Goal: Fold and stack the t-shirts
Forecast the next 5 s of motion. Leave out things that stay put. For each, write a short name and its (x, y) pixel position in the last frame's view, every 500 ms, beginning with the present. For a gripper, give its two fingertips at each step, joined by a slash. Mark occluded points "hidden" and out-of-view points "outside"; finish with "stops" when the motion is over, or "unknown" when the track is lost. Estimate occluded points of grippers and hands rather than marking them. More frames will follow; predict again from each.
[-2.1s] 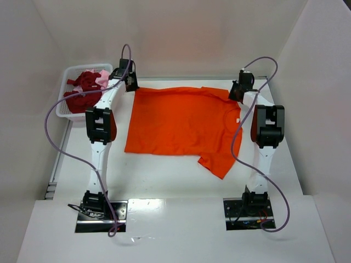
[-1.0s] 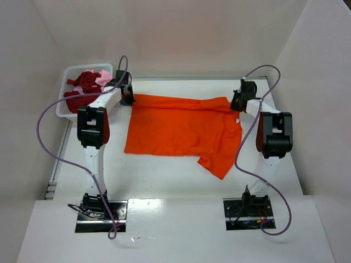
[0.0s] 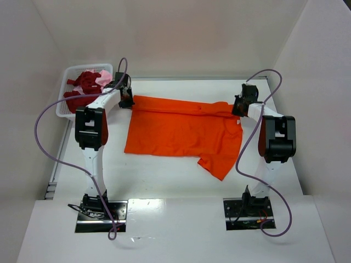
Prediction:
robot's left gripper: (130, 108)/(130, 108) (130, 110)/(130, 110) (125, 109)/(134, 108) (133, 90)/(146, 88) (143, 100)/(156, 100) (142, 105)/(155, 106) stops
robot's right gripper: (234, 113)/(234, 113) (234, 116)/(234, 116) (231, 113)/(242, 116) (225, 93)/(239, 96) (220, 102)/(233, 105) (217, 104)/(227, 106) (220, 105)/(221, 106) (218, 112)/(220, 113) (217, 125)/(224, 126) (217, 105)/(230, 106) (218, 111)/(223, 112)

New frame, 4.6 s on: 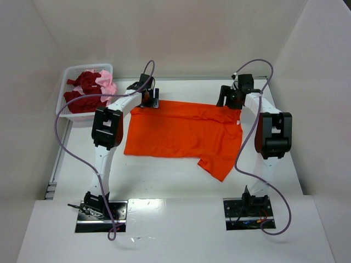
robot's right gripper: (217, 106)/(229, 108) (219, 112)/(221, 112) (216, 119)/(218, 119) (215, 123)/(227, 125) (204, 112)/(216, 114) (207, 125)/(219, 128) (212, 133)/(221, 136) (214, 134)/(219, 137) (218, 136)/(218, 136) (220, 138)/(220, 138) (216, 131)/(226, 136)

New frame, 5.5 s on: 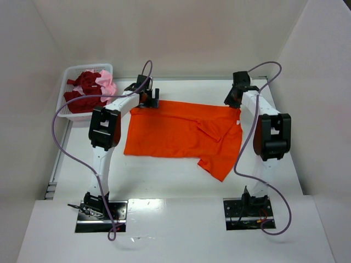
robot's left gripper: (141, 107)/(156, 108) (141, 107)/(156, 108) (141, 108)/(156, 108) (140, 110)/(155, 109) (138, 110)/(153, 110) (136, 107)/(151, 106) (136, 107)/(151, 105) (140, 100)/(154, 98) (135, 97)/(150, 96) (127, 68)/(147, 67) (118, 99)/(139, 97)
robot's right gripper: (227, 104)/(229, 106) (230, 113)/(231, 114) (230, 110)/(231, 110) (231, 107)/(234, 108) (230, 102)/(233, 103) (228, 99)/(232, 101) (227, 97)/(231, 98) (227, 97)/(231, 99) (229, 98)/(233, 99) (235, 94)/(240, 96) (234, 97)/(239, 99)

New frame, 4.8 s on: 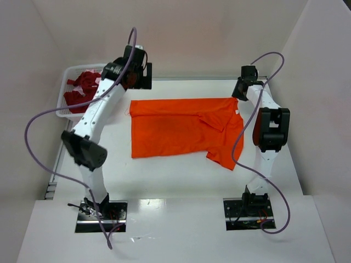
orange t-shirt: (189, 128) (189, 128) (189, 128) (189, 128) (189, 128) (190, 128) (193, 128) (196, 128) stops
robot's left gripper: (126, 84)/(146, 85) (129, 109)/(147, 107) (131, 115)/(145, 108) (129, 115)/(142, 106) (129, 112)/(142, 102) (130, 112)/(140, 104) (129, 114)/(140, 106) (132, 114)/(140, 109) (136, 108)/(144, 104) (137, 110)/(142, 108) (139, 112)/(139, 111)
robot's right gripper: (235, 97)/(240, 98) (231, 104)/(237, 107) (228, 105)/(234, 107) (228, 109)/(233, 110) (228, 116)/(233, 117) (231, 116)/(231, 116) (240, 115)/(240, 115) stops

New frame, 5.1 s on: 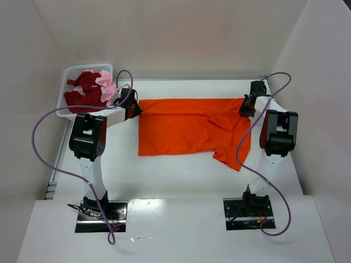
robot's left gripper: (139, 112)/(139, 112) (139, 112)/(139, 112) (139, 114)/(142, 113) (133, 107)/(144, 102) (151, 102)/(156, 101) (146, 105)/(151, 104) (144, 107)/(151, 105) (145, 104)/(152, 103) (147, 102)/(149, 101) (143, 97)/(143, 97) (143, 101)/(143, 101)
robot's right gripper: (241, 115)/(241, 115) (245, 114)/(245, 114) (241, 112)/(247, 115) (246, 93)/(248, 94) (237, 104)/(237, 104) (239, 103)/(239, 103) stops

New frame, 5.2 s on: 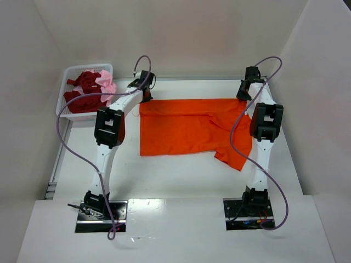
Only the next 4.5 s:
robot's left gripper: (144, 101)/(144, 101) (144, 103)/(144, 103) (138, 98)/(138, 98) (139, 86)/(139, 86) (147, 88)/(147, 88) (133, 81)/(133, 81) (144, 105)/(144, 105) stops
robot's right gripper: (239, 100)/(239, 100) (239, 100)/(239, 100) (236, 100)/(236, 100) (234, 100)/(234, 100) (235, 104)/(235, 104) (236, 105)/(236, 105) (238, 104)/(238, 104) (237, 107)/(237, 107) stops

